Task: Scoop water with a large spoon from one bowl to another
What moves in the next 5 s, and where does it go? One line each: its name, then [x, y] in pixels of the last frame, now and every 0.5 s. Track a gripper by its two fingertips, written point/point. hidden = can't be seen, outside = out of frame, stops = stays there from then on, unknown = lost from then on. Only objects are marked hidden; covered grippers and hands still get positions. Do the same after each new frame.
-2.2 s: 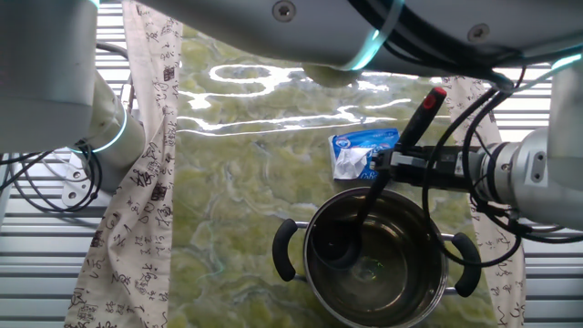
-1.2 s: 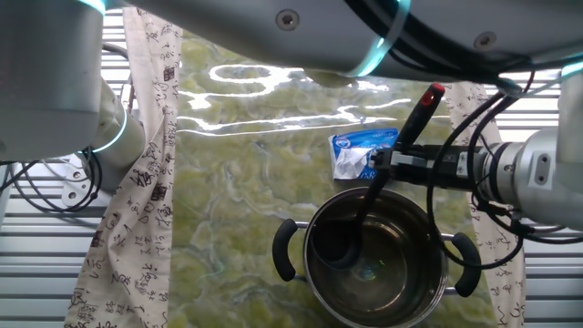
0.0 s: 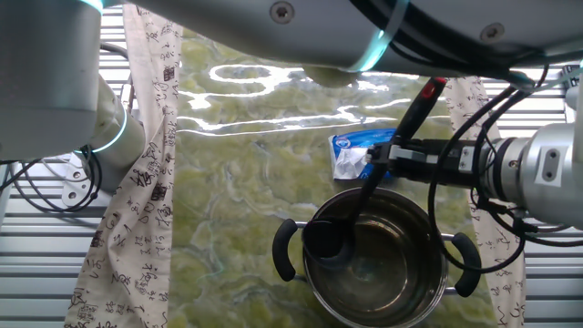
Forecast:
black ladle with red tip: [373, 173] [371, 170] [368, 167] [366, 160] [364, 153] [361, 144] [358, 136] [356, 128] [355, 121] stops
gripper: [369, 156]/[375, 158] [367, 152]/[373, 155] [365, 149]/[371, 151] [364, 145]/[370, 148] [361, 135]/[368, 138] [358, 127]/[365, 130] [357, 120]/[363, 124] [356, 113]/[362, 118] [352, 106]/[358, 111] stops

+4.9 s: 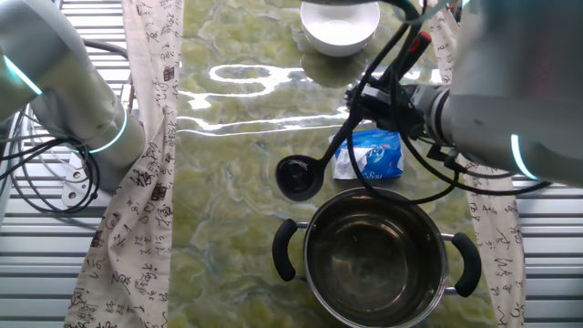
black ladle with red tip: [353, 118] [351, 118] [352, 118] [353, 117] [351, 115] [350, 108] [348, 97] [344, 87] [338, 77] [331, 64] [324, 58]
gripper: [350, 103]/[356, 107] [349, 104]/[356, 108] [352, 104]/[358, 108] [348, 103]/[354, 107] [349, 103]/[355, 106] [349, 102]/[355, 106] [349, 93]/[354, 97] [345, 79]/[351, 84] [340, 67]/[345, 71] [332, 52]/[338, 57] [326, 44]/[331, 48]

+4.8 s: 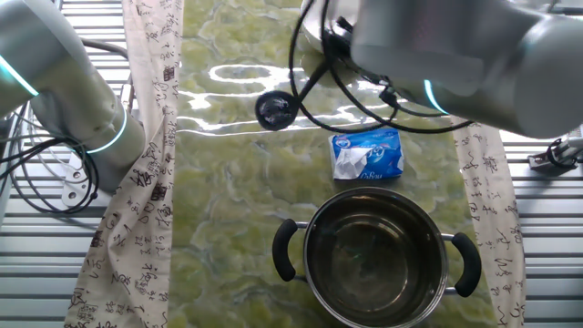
black ladle with red tip: [324, 58] [323, 57] [325, 57] [326, 57] [326, 56] [330, 53] [337, 49] [345, 43] [355, 30] [366, 17] [369, 10]
gripper: [326, 45]/[332, 50] [326, 44]/[332, 49] [326, 44]/[331, 49] [325, 44]/[331, 49] [325, 44]/[331, 49] [326, 44]/[331, 49] [326, 43]/[332, 48] [350, 29]/[355, 35] [366, 13]/[370, 19] [372, 1]/[377, 7] outside

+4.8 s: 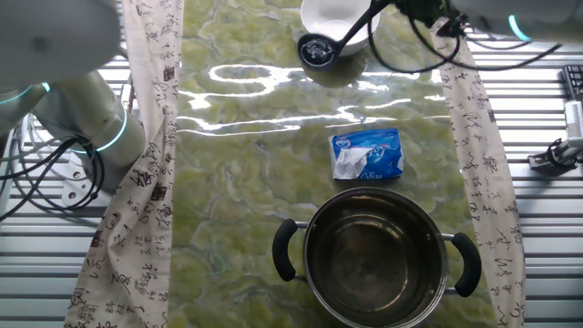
black ladle with red tip: [373, 9] [364, 11] [356, 14] [359, 13] stops

